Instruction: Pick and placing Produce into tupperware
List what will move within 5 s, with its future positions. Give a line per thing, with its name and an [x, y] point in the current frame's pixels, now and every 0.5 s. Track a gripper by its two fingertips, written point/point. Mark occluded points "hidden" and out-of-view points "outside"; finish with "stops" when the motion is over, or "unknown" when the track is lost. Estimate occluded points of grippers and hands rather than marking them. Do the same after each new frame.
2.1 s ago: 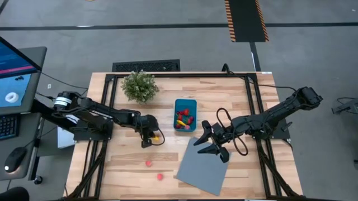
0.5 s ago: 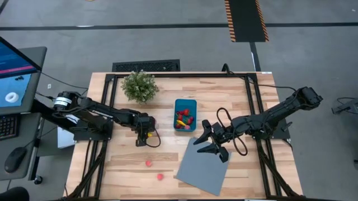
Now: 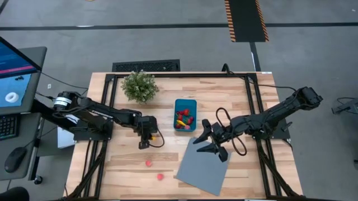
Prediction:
yellow toy banana: [150, 138] hidden [148, 117] [146, 114] [144, 115] [140, 121] [137, 122] [134, 123] [134, 117] [145, 111] [162, 108]
robot's left gripper: [152, 138]/[152, 139] [154, 122]/[154, 123] [152, 119]/[152, 120] [150, 115]/[150, 115] [144, 111]/[145, 112] [140, 119]/[140, 119] [137, 124]/[137, 123] [135, 121]/[135, 121] [135, 115]/[135, 116] [145, 107]/[145, 108] [164, 109]/[164, 110]
robot's right gripper: [197, 151]/[194, 143] [193, 139]/[191, 132] [191, 125]/[192, 118] [191, 124]/[192, 118] [192, 125]/[193, 119] [192, 128]/[192, 121] [191, 129]/[192, 123] [191, 125]/[191, 118] [204, 115]/[201, 109] [216, 115]/[212, 109] [224, 120]/[220, 114]

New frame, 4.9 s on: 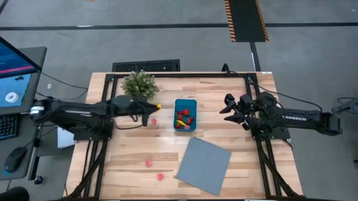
yellow toy banana: [158, 107] [181, 115] [183, 116] [187, 117] stops
robot's left gripper: [159, 107]/[159, 108] [181, 115]/[182, 116] [185, 112]/[186, 114] [183, 108]/[185, 114] [175, 100]/[176, 106] [153, 101]/[155, 108] [143, 112]/[143, 119] [137, 116]/[135, 121] stops
robot's right gripper: [224, 119]/[220, 112] [221, 123]/[217, 118] [223, 129]/[219, 123] [221, 126]/[217, 120] [224, 125]/[220, 119] [217, 128]/[214, 123] [197, 135]/[196, 129] [181, 157]/[180, 149] [165, 171]/[164, 159] [161, 178]/[161, 167] [160, 177]/[160, 166]

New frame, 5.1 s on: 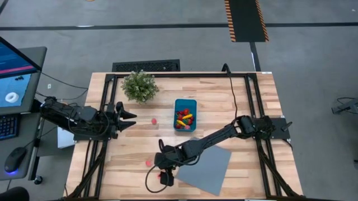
pink toy peach: [160, 176] [160, 176] [160, 176] [160, 176] [160, 176] [159, 172] [156, 162] [154, 160] [153, 164] [153, 167] [153, 167]
robot's left gripper: [137, 117]/[136, 122] [137, 116]/[136, 122] [137, 117]/[136, 123] [137, 117]/[136, 123] [137, 117]/[136, 123] [137, 117]/[136, 123] [137, 117]/[136, 123] [138, 119]/[137, 124] [142, 123]/[142, 129] [145, 125]/[145, 131] [146, 122]/[146, 128]
robot's right gripper: [160, 176]/[161, 165] [162, 181]/[164, 170] [159, 180]/[161, 170] [158, 184]/[160, 173] [161, 183]/[162, 173] [161, 179]/[162, 175] [160, 168]/[160, 162] [165, 150]/[165, 146] [181, 123]/[183, 116] [202, 126]/[203, 119] [220, 122]/[220, 117]

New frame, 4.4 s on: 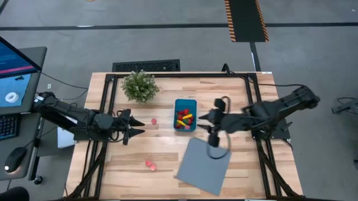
robot's left gripper: [145, 125]/[145, 131] [146, 122]/[146, 129] [149, 125]/[149, 131] [153, 125]/[153, 131] [151, 130]/[151, 136] [152, 146]/[150, 153] [155, 159]/[153, 166] [155, 162]/[152, 170] [155, 165]/[152, 173] [156, 165]/[153, 172] [157, 162]/[156, 166]
robot's right gripper: [197, 125]/[199, 118] [218, 123]/[218, 118] [226, 121]/[225, 116] [227, 119]/[226, 114] [223, 115]/[223, 110] [221, 118]/[221, 114] stops

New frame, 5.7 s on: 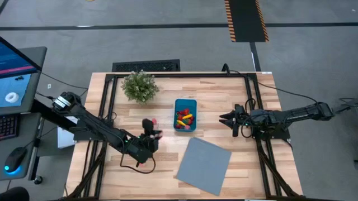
pink toy peach: [159, 134] [157, 121] [155, 109] [155, 107] [156, 108] [159, 112] [166, 112] [176, 113] [181, 116] [185, 119] [186, 120]
robot's left gripper: [162, 132]/[162, 136] [156, 111]/[156, 112] [157, 106]/[156, 107] [156, 105]/[158, 109] [155, 108]/[157, 110] [160, 109]/[160, 110] [166, 110]/[167, 112] [178, 112]/[179, 115] [183, 111]/[184, 117] [174, 103]/[176, 110] [153, 104]/[155, 112]

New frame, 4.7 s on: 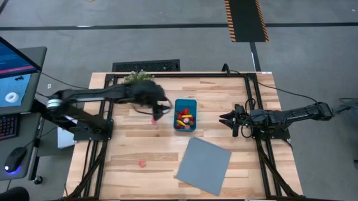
pink toy peach: [142, 164] [142, 164] [142, 164] [142, 164] [142, 164] [141, 164] [140, 164] [145, 149] [149, 135] [153, 121] [159, 125]
robot's left gripper: [168, 100]/[170, 108] [147, 115]/[147, 123] [143, 136]/[142, 145] [142, 148]/[142, 156] [141, 157]/[142, 166] [142, 160]/[142, 169] [142, 161]/[142, 167] [147, 157]/[148, 161] [153, 139]/[153, 142] [154, 121]/[153, 120] [154, 119]/[155, 121]

